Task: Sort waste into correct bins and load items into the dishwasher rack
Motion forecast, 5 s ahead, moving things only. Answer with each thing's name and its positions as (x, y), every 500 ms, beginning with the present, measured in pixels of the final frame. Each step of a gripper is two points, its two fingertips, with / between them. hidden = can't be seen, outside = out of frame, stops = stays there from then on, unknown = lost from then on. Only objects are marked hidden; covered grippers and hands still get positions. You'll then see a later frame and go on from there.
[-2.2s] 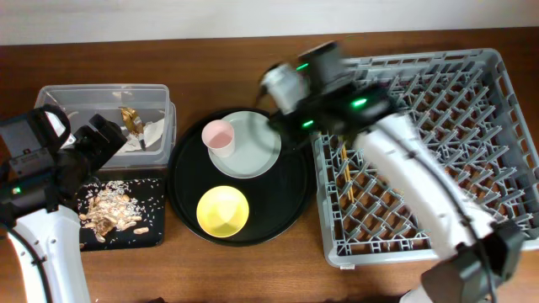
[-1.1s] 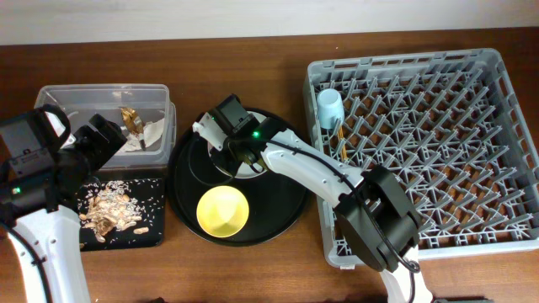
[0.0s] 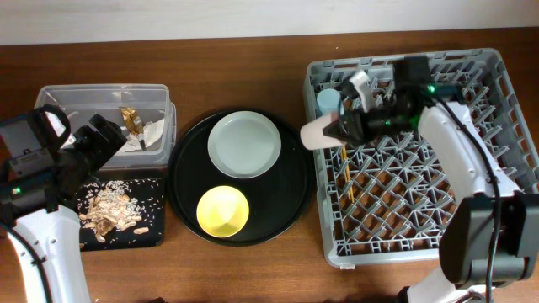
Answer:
pink cup: (321, 133) (327, 132) (334, 130) (338, 133) (338, 140) (338, 146) (338, 147) (338, 147) hidden (338, 147) (338, 147)
yellow bowl: (222, 211) (222, 211) (222, 211) (222, 211) (222, 211) (222, 211) (222, 211) (245, 202) (302, 180) (335, 177) (343, 188)
robot's right gripper: (325, 134)/(325, 134) (330, 147)/(332, 145) (331, 148)/(334, 146) (354, 155)/(357, 157) (346, 157)/(351, 154) (237, 217)/(241, 209) (208, 241)/(211, 232) (218, 236)/(218, 236) (296, 186)/(296, 186) (340, 174)/(340, 174) (358, 184)/(357, 184)

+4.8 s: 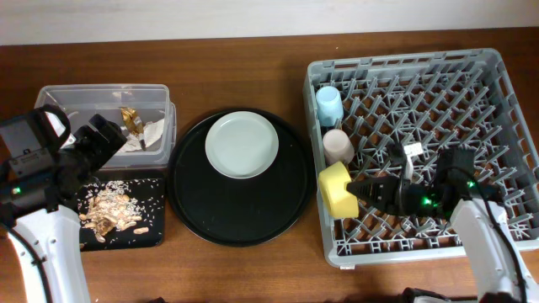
yellow bowl: (338, 190) (351, 183) (350, 187) (355, 190) stops
light grey plate: (242, 145) (242, 145) (242, 145) (242, 145) (242, 145) (242, 145) (250, 130) (264, 107) (382, 93) hidden hidden
robot's right gripper: (349, 187)/(349, 187) (358, 189)/(359, 191) (366, 188)/(373, 192) (366, 151)/(378, 150) (282, 139)/(300, 131) (268, 139)/(285, 131) (270, 146)/(275, 144) (281, 108)/(282, 108) (447, 80)/(447, 80) (405, 97)/(409, 95) (384, 95)/(434, 84)

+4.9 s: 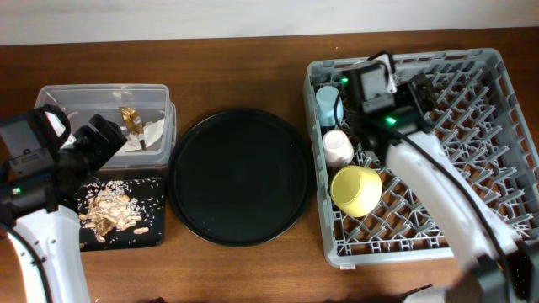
robot's left gripper: (86, 159)/(118, 127) (86, 159)/(118, 127) (86, 159)/(118, 127) (86, 159)/(118, 127) (87, 160)/(118, 127) (87, 160)/(118, 127) (87, 160)/(118, 127) (87, 160)/(118, 128) (87, 160)/(118, 128) (87, 160)/(118, 128) (115, 150)/(159, 130)
robot's right gripper: (387, 100)/(430, 85) (360, 104)/(415, 88) (347, 109)/(397, 93) (395, 135)/(458, 119) (446, 176)/(518, 168) (413, 170)/(460, 169) (382, 179)/(420, 181) (378, 181)/(418, 183) stops

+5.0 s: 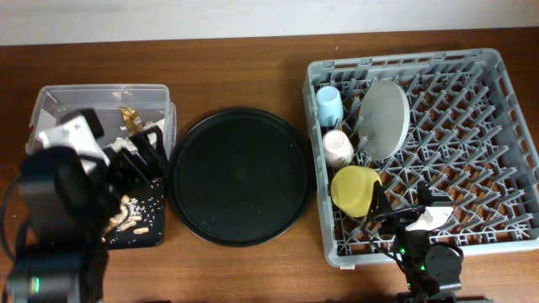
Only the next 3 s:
robot's left gripper: (115, 150)/(159, 130) (133, 204)/(176, 193) (139, 181)/(179, 180) (145, 193)/(188, 192) stops

